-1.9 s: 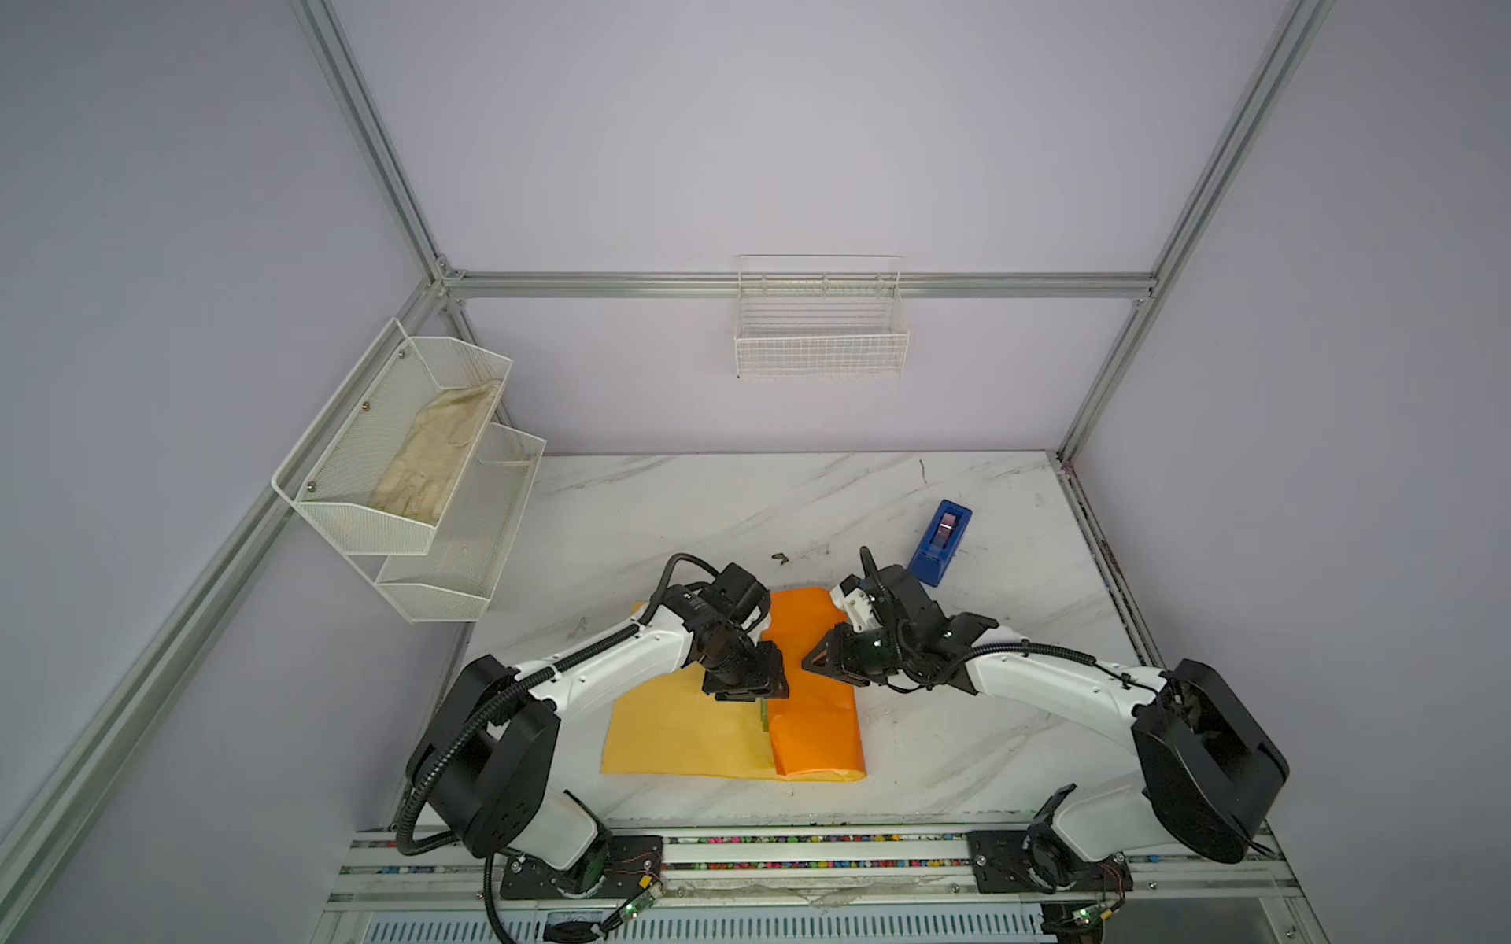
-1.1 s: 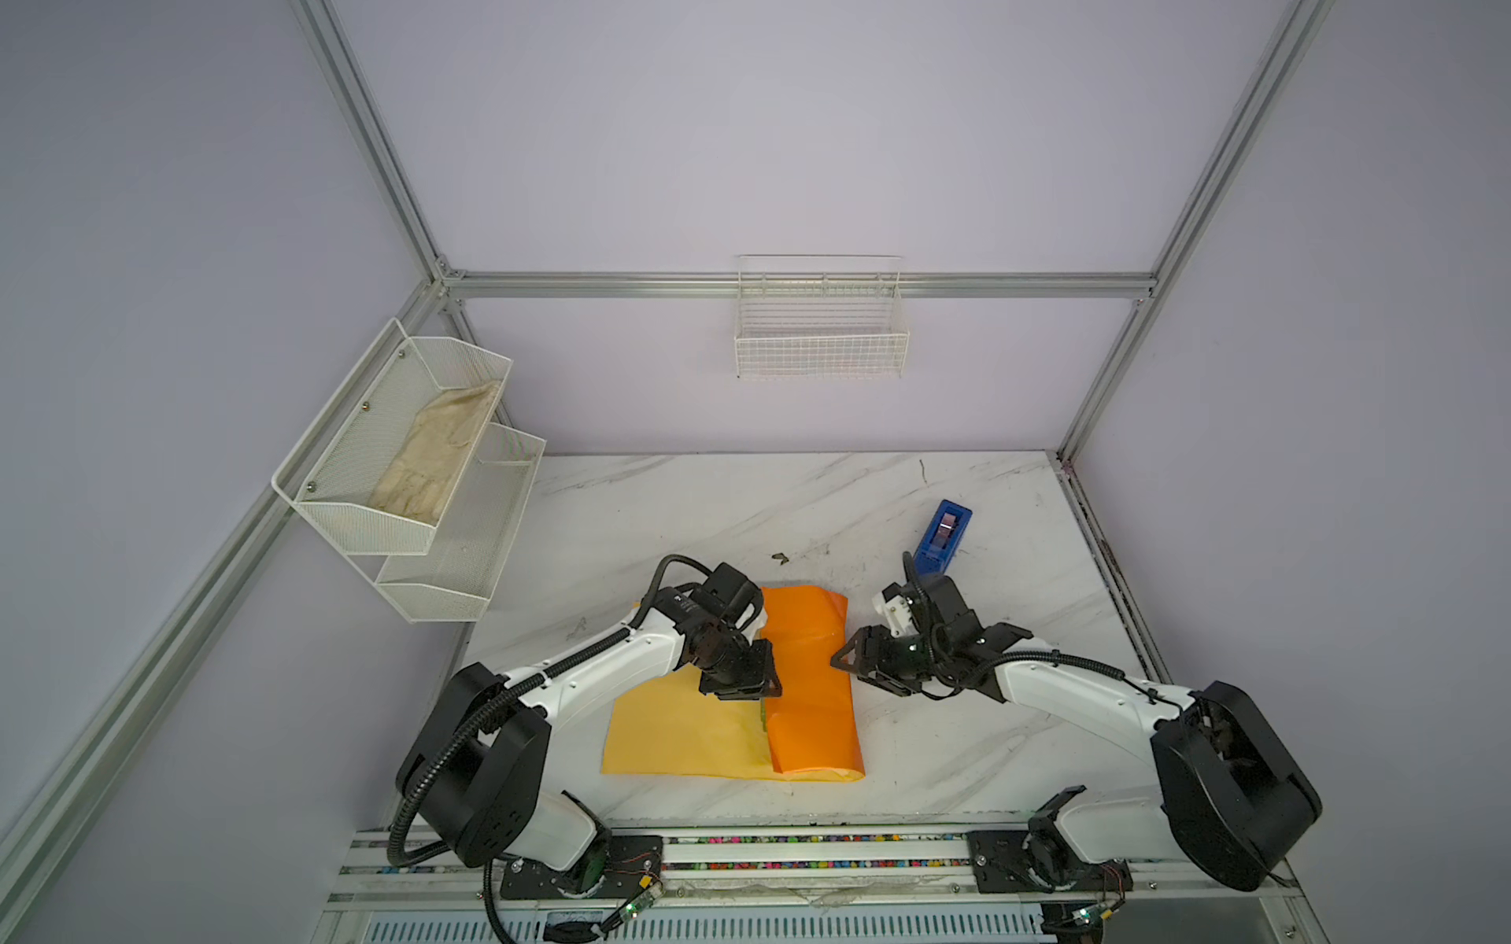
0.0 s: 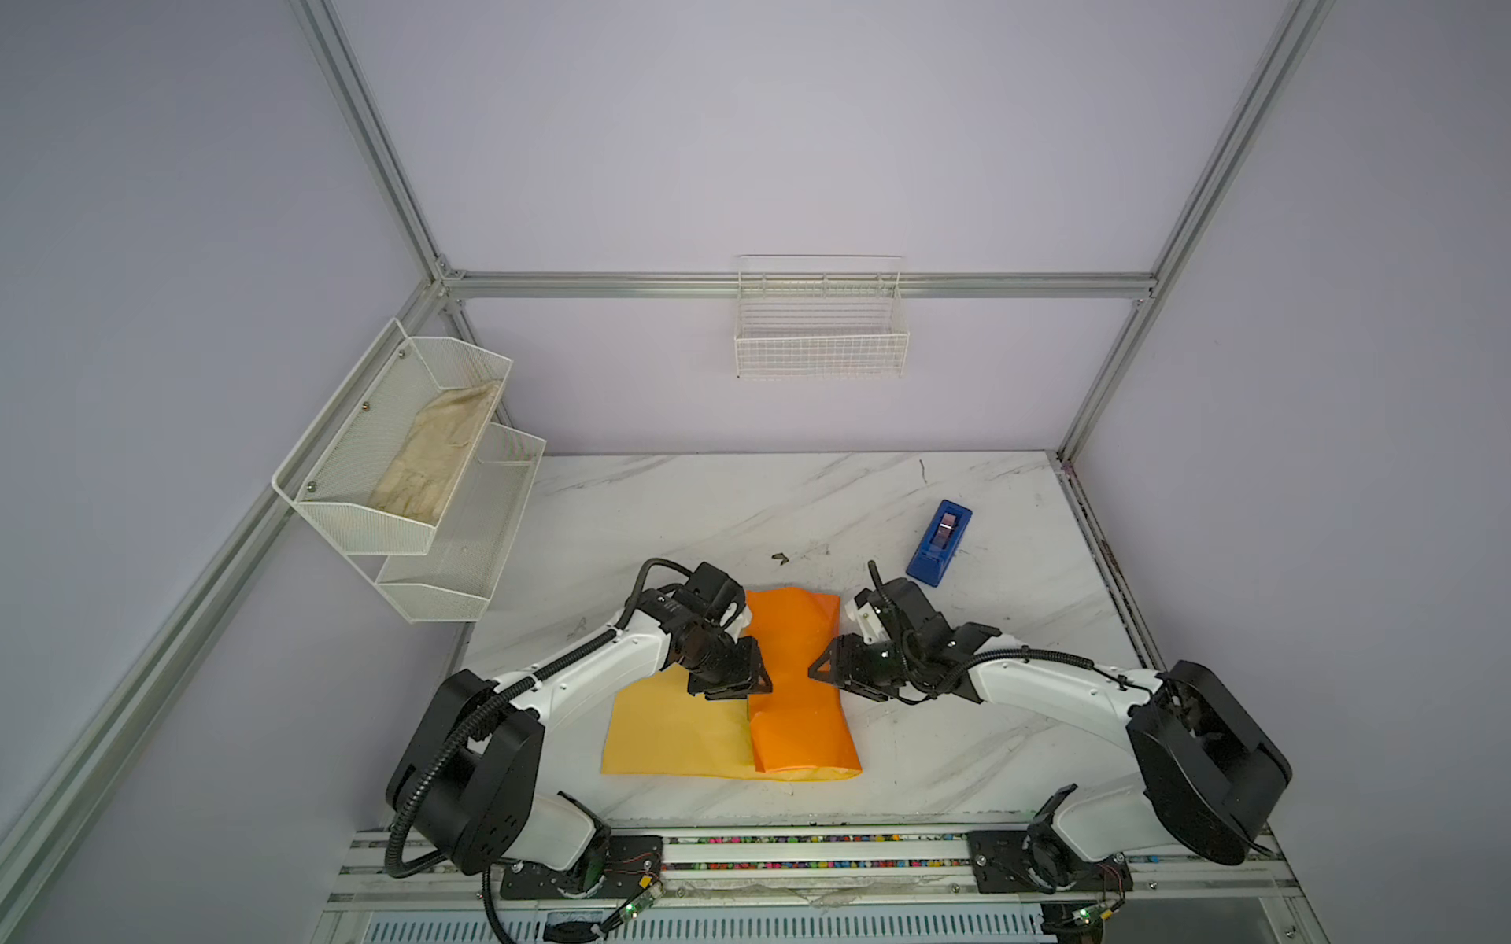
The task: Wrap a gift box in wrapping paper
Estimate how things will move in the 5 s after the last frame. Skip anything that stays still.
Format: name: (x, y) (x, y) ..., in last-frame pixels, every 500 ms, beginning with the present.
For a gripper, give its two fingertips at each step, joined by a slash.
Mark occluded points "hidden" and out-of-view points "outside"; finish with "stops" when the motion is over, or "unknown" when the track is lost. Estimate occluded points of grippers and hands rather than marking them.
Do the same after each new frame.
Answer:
robot's left gripper: (749, 693)/(769, 689) (752, 691)/(765, 689) (752, 691)/(766, 689) (740, 673)/(760, 671) (755, 685)/(768, 682) (755, 685)/(767, 683) (694, 660)/(728, 655) (600, 646)/(646, 627) (629, 650)/(666, 631) (651, 647)/(682, 628) (657, 648)/(663, 645)
robot's right gripper: (810, 673)/(835, 683) (815, 637)/(841, 646) (794, 661)/(811, 668) (796, 662)/(812, 668) (795, 660)/(812, 666) (783, 640)/(797, 646) stops

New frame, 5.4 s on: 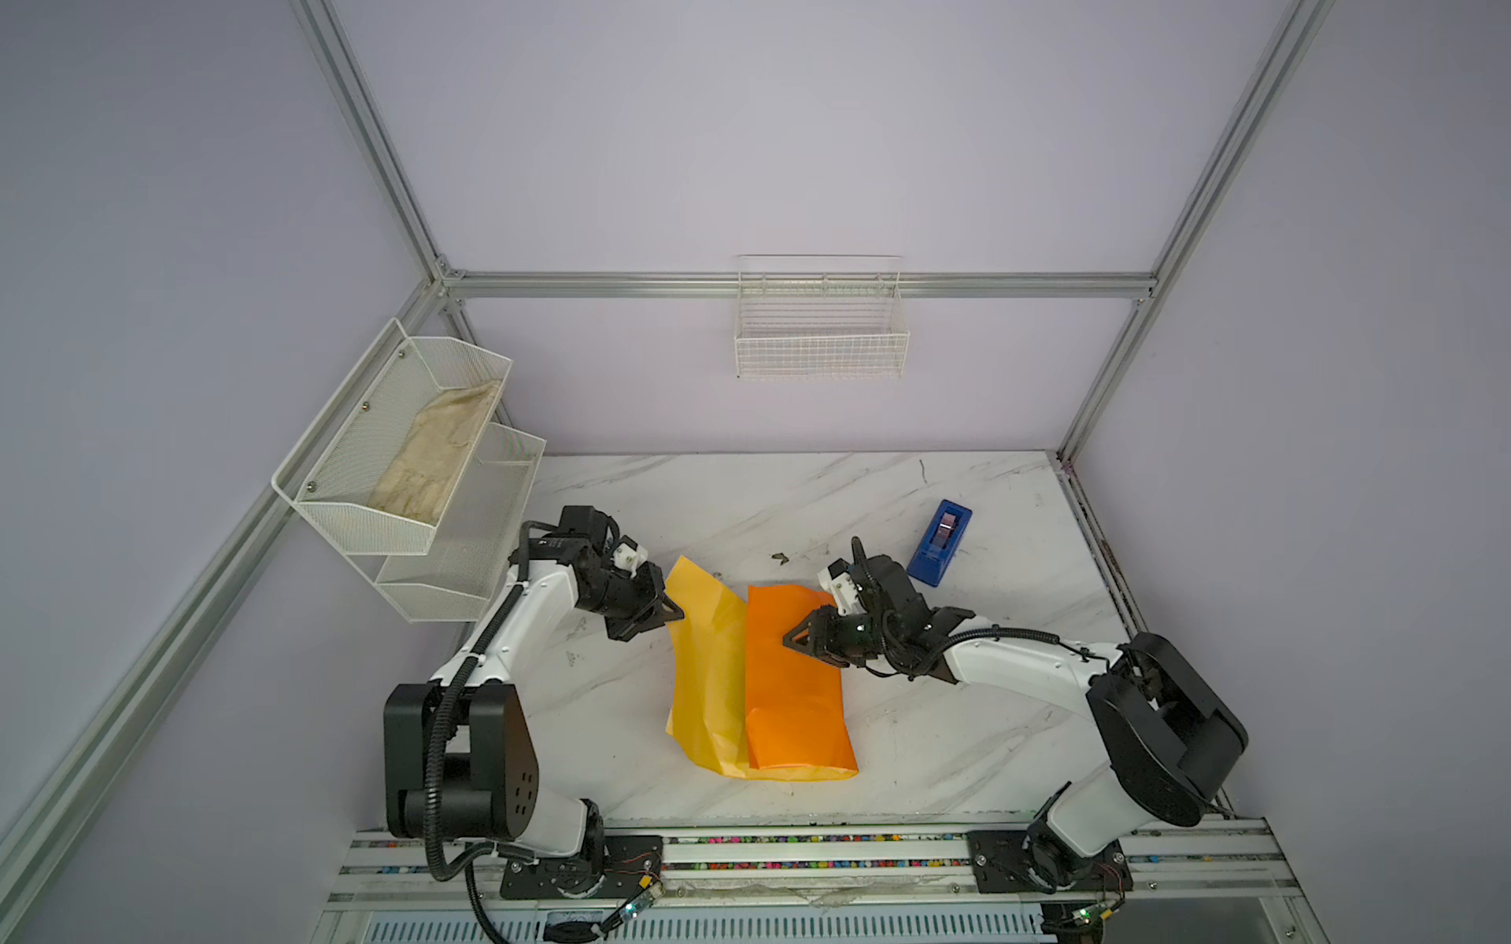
orange wrapping paper: (758, 677) (777, 681) stops
robot's left gripper: (682, 616)/(683, 614) (742, 616)/(746, 612) (768, 641)/(775, 636) (772, 640)/(779, 636) (782, 640)/(782, 640) (801, 643)/(802, 642) (801, 643)/(802, 642) (803, 641)/(804, 641) (825, 641)/(826, 640) (833, 648)/(836, 646) (774, 619)/(810, 606)
robot's right gripper: (785, 641)/(797, 646) (785, 641)/(797, 647) (787, 643)/(799, 648) (799, 646)/(812, 651) (800, 661)/(810, 666) (798, 660)/(809, 665) (817, 639)/(851, 656) (803, 667)/(834, 682) stops

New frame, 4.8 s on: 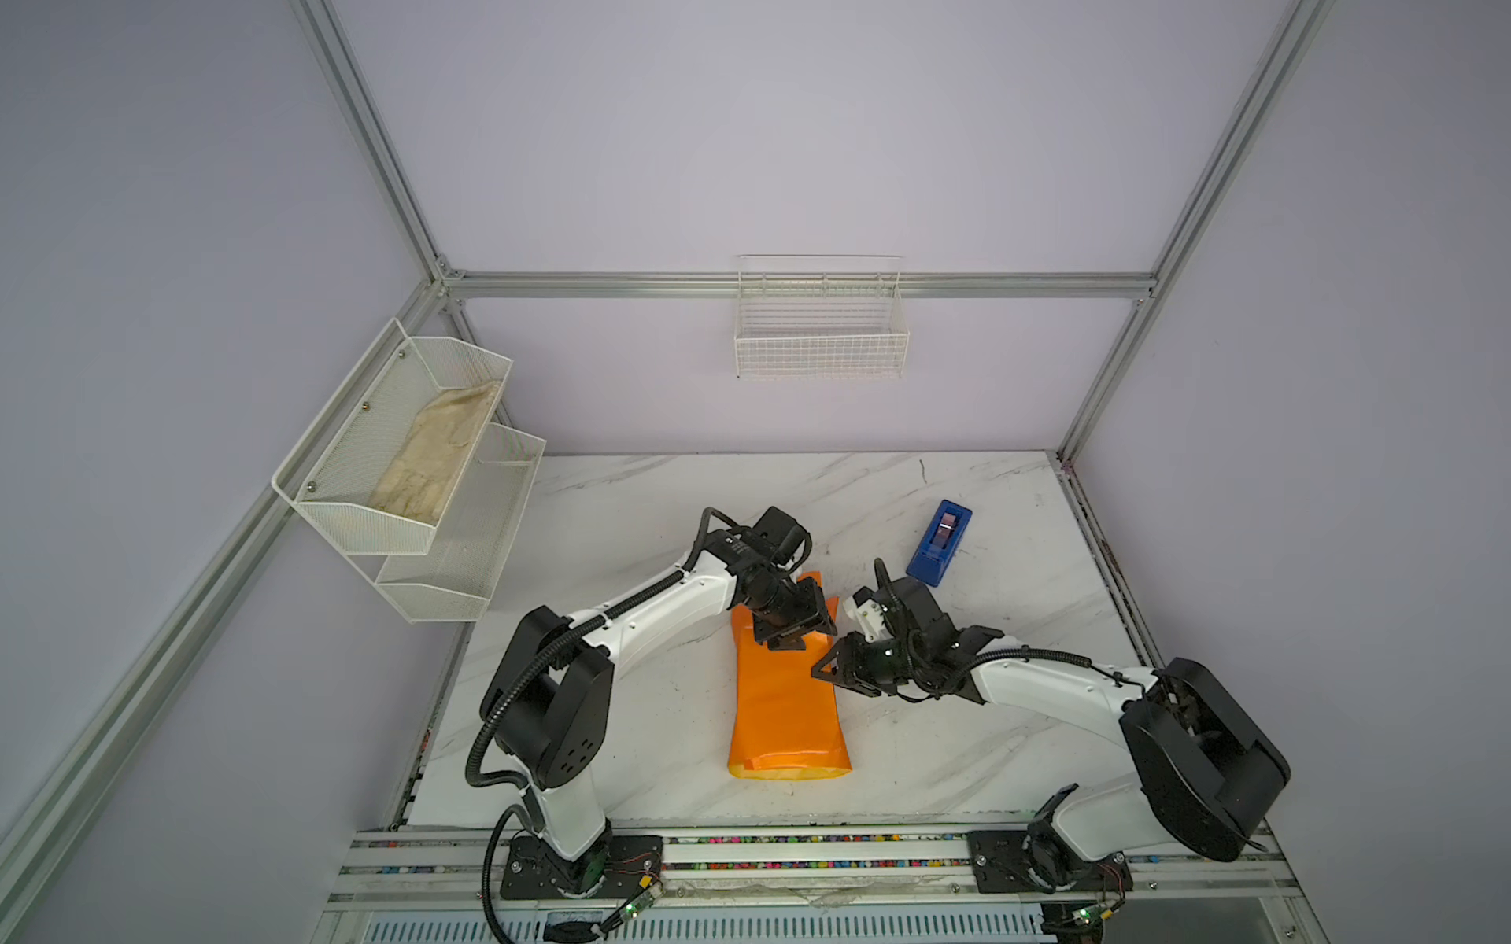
robot's left gripper: (808, 643)/(835, 630) (716, 643)/(762, 629) (733, 680)/(775, 666) stops
robot's right gripper: (814, 673)/(827, 678) (814, 673)/(827, 678) (812, 669)/(832, 677) (814, 659)/(835, 667) (807, 643)/(832, 633) (777, 797)/(778, 720) (795, 789)/(787, 715) (803, 774)/(792, 704) (799, 760)/(789, 692) (783, 770)/(776, 695) (814, 617)/(847, 599)

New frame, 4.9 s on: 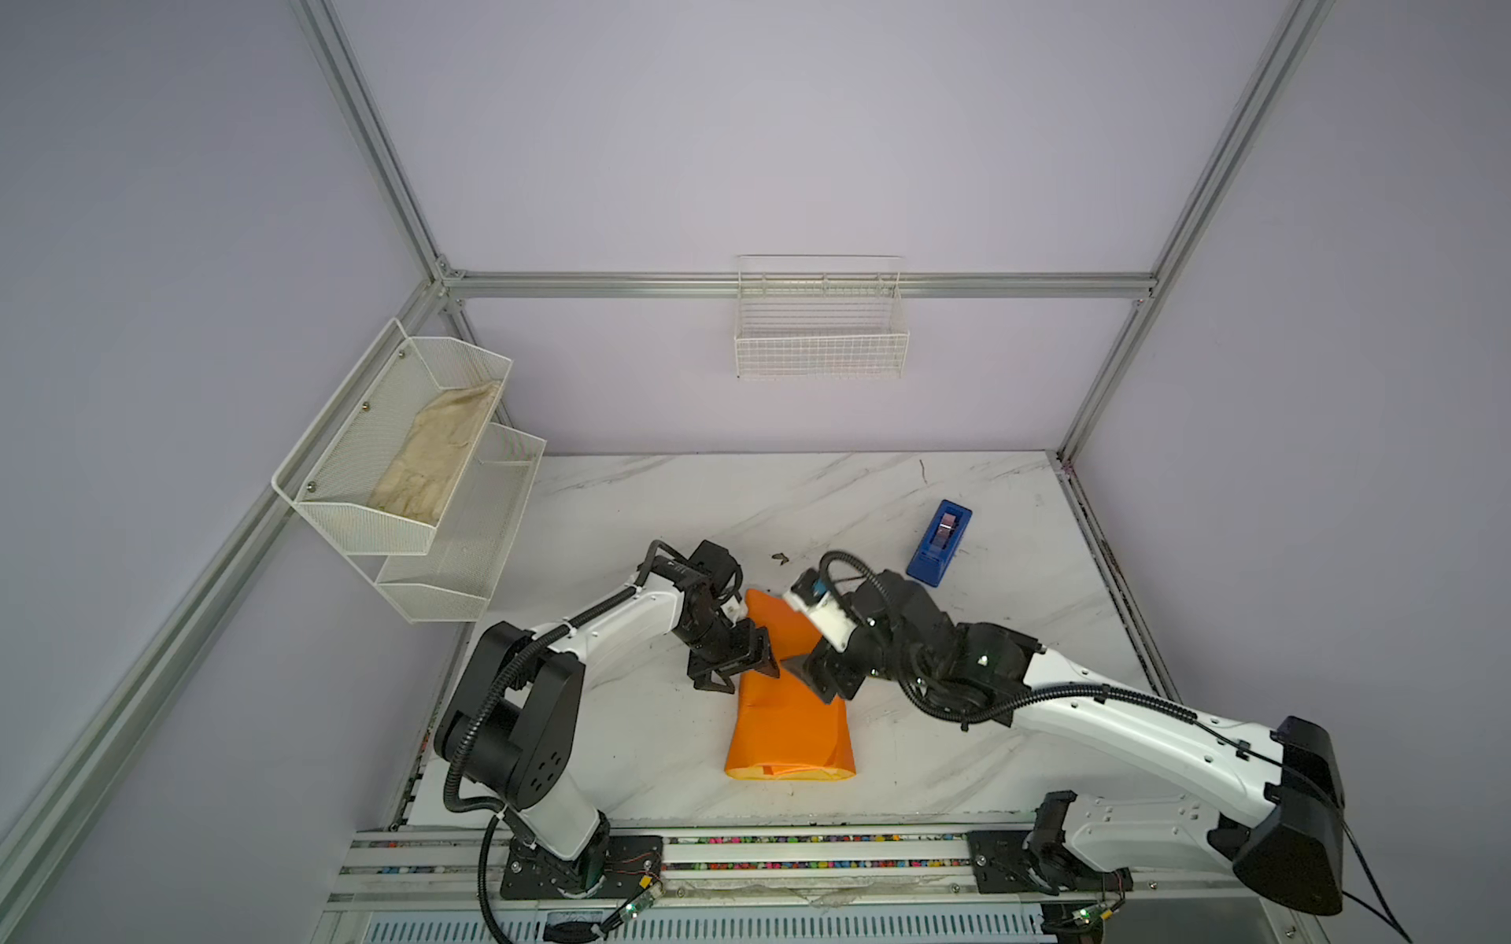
robot's right gripper: (783, 663)/(814, 618) (848, 642)/(865, 650) (834, 659)/(842, 665) (834, 654)/(835, 655) (833, 643)/(834, 644) (829, 643)/(851, 655) (837, 654)/(865, 668) (805, 677)/(835, 690) (810, 677)/(824, 683) (810, 676)/(820, 680) (816, 661)/(836, 670)

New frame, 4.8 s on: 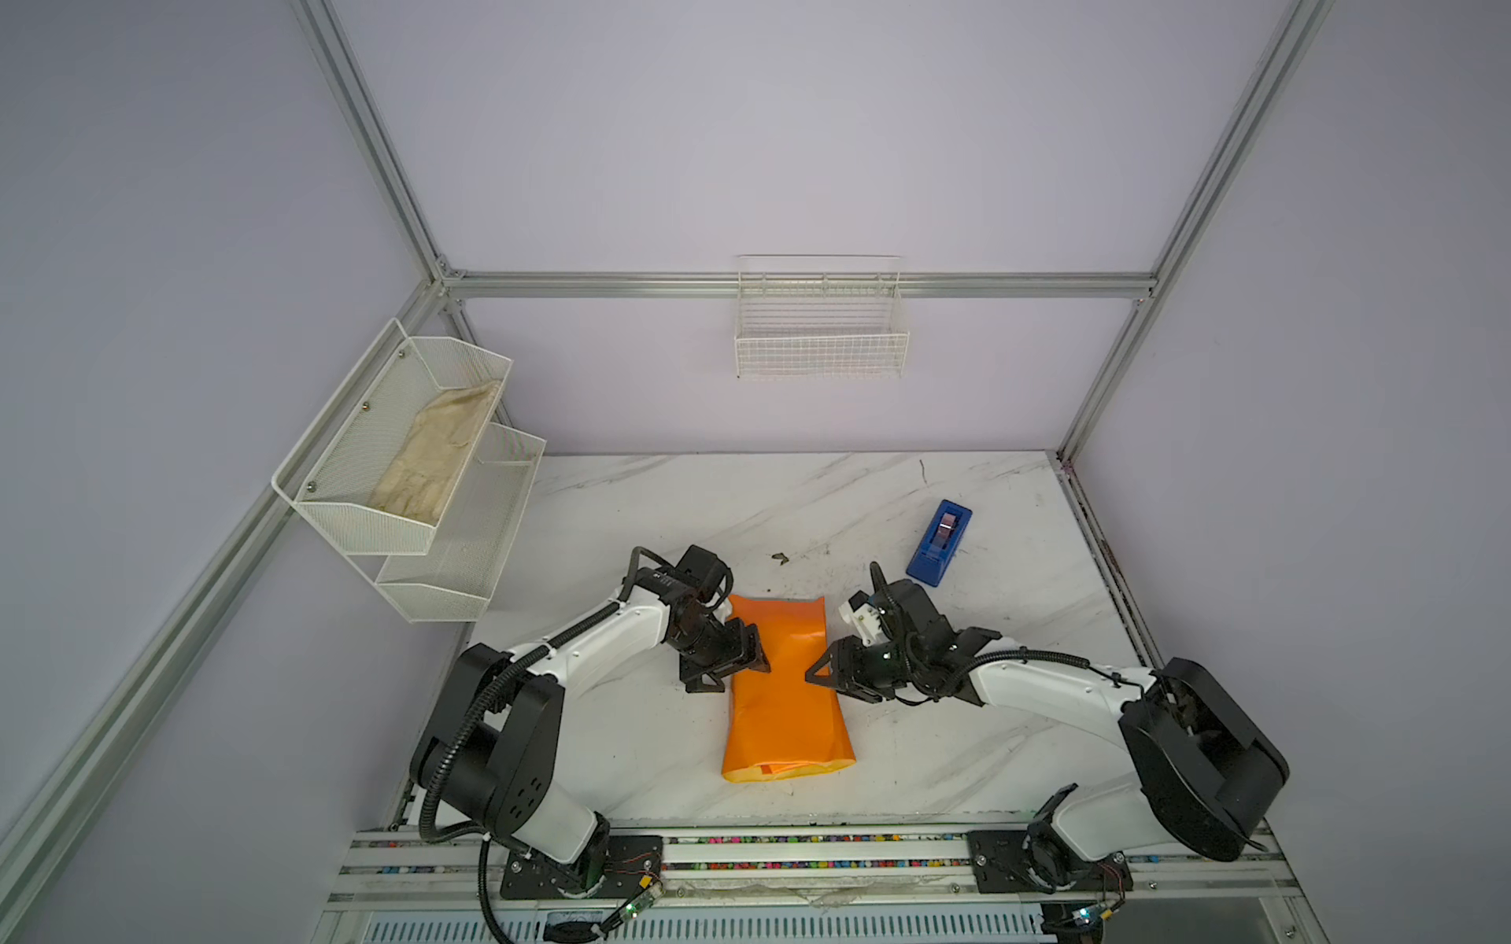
robot's right gripper: (808, 675)/(827, 684) (818, 665)/(838, 673) (810, 665)/(823, 672) (793, 670)/(811, 678) (770, 666)/(794, 671) (752, 669)/(781, 672) (790, 626)/(816, 637) (835, 649)/(857, 659) (822, 663)/(838, 671) stops

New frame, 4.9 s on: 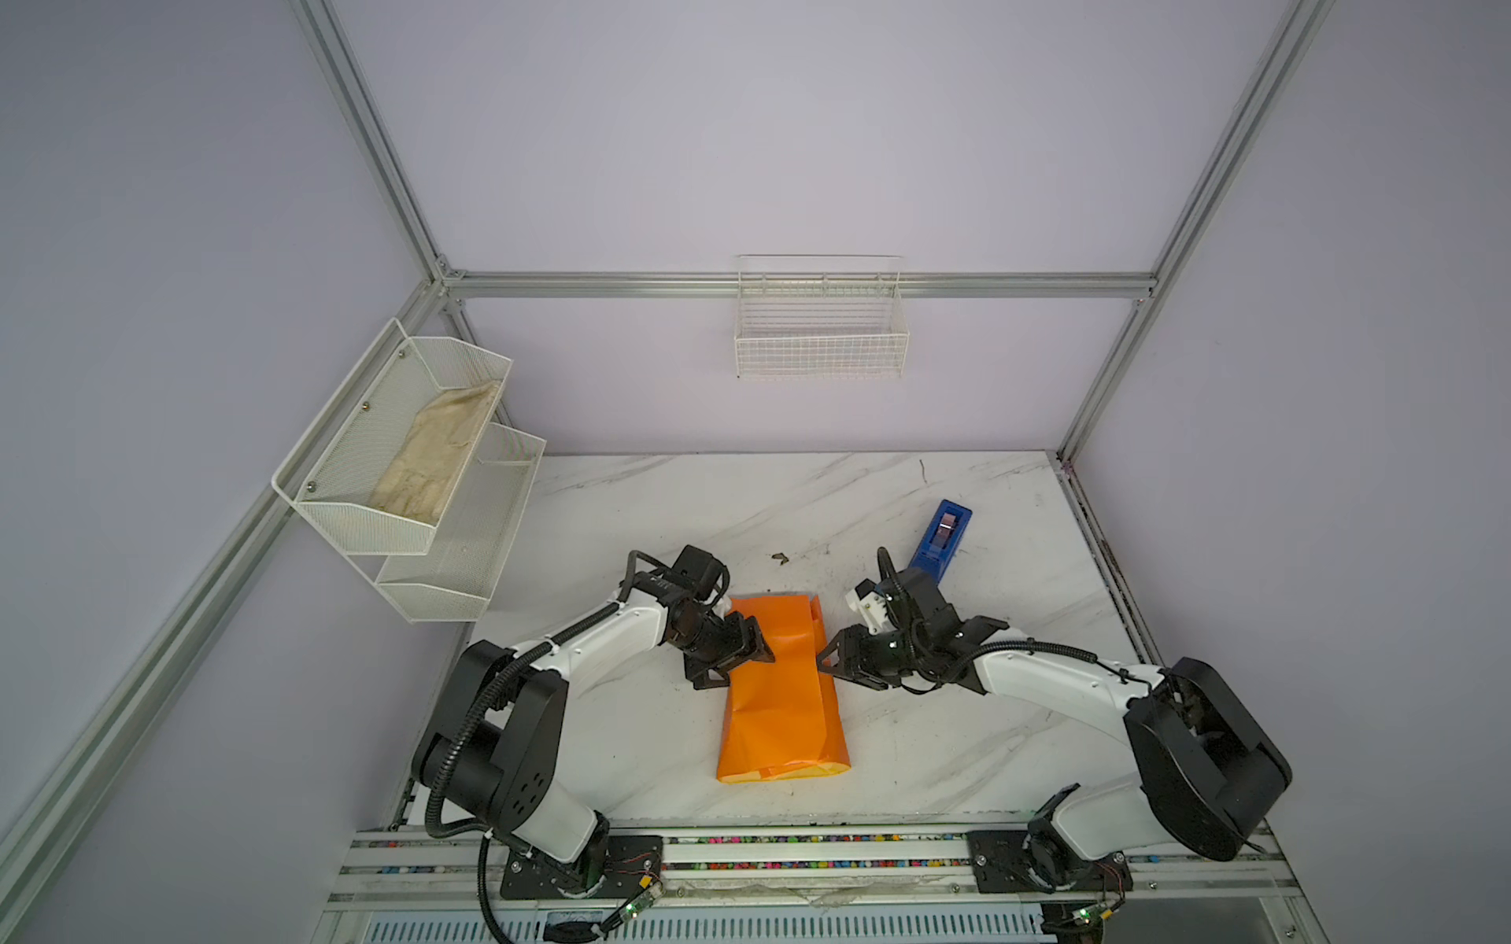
robot's left gripper: (735, 682)/(772, 661) (734, 683)/(773, 661) (727, 685)/(765, 660) (683, 672)/(723, 644) (676, 668)/(716, 639) (679, 669)/(717, 640) (689, 664)/(724, 635) (689, 674)/(728, 648) (695, 656)/(730, 640) (707, 647)/(710, 646) (744, 634)/(744, 634)
robot's right gripper: (814, 664)/(833, 672) (797, 671)/(824, 676) (780, 671)/(810, 675) (779, 671)/(817, 677) (770, 665)/(806, 674) (776, 666)/(799, 673) (769, 668)/(782, 673) stops

